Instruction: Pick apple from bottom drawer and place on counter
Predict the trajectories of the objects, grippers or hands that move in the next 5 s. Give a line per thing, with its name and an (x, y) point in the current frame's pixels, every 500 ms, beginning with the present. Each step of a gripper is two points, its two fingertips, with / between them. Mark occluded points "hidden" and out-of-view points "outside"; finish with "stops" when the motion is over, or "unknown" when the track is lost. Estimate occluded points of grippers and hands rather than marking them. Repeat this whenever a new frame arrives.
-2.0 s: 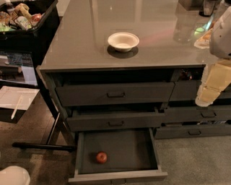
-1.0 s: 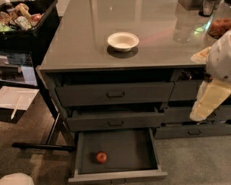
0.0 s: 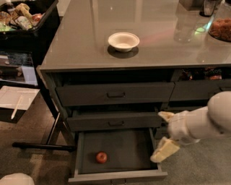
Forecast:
robot gripper: (153, 160)/(159, 113) (140, 160)/(149, 117) (128, 160)/(139, 121) (118, 161)/(132, 126) (115, 166)/(129, 134) (113, 169)/(127, 142) (109, 170)/(123, 146) (106, 165)/(117, 141) (104, 163)/(114, 140) (103, 164)/(112, 140) (100, 165)/(109, 142)

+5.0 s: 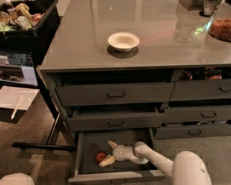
red apple: (101, 158) (101, 158) (101, 158) (101, 158) (101, 158) (101, 157) (100, 154) (104, 153) (112, 151) (121, 145) (131, 138)
robot gripper: (100, 165)/(109, 142) (98, 167)/(106, 143) (97, 169)/(104, 143) (96, 169)/(103, 142) (96, 168)/(102, 142) (95, 166)/(101, 143) (96, 161)/(100, 147) (101, 160)/(105, 146) (108, 157)/(110, 144) (118, 151)/(119, 138) (129, 145)/(129, 132)

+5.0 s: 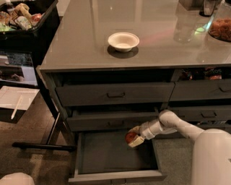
red apple: (131, 138) (132, 139) (137, 139) (141, 137) (139, 130) (138, 105) (139, 87) (138, 86) (137, 83) (135, 81) (136, 69)
robot gripper: (129, 145)/(129, 132) (129, 146)/(129, 132) (134, 146)/(134, 132) (139, 147)/(137, 129) (136, 142)/(133, 121) (133, 118)/(132, 94) (132, 100)/(133, 75) (131, 99)/(133, 74) (130, 96)/(132, 72) (128, 92)/(132, 70) (128, 80)/(134, 58)

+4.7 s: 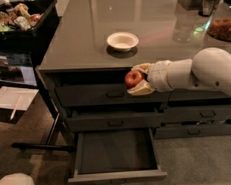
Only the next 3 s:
red apple: (135, 80) (136, 64) (142, 54) (150, 48) (153, 47) (152, 48) (148, 49)
robot gripper: (128, 91)/(132, 69) (128, 74)/(135, 53) (133, 64)/(142, 44) (141, 56)/(151, 40) (143, 54)/(155, 39) (142, 54)/(155, 40) (139, 54)/(151, 41)

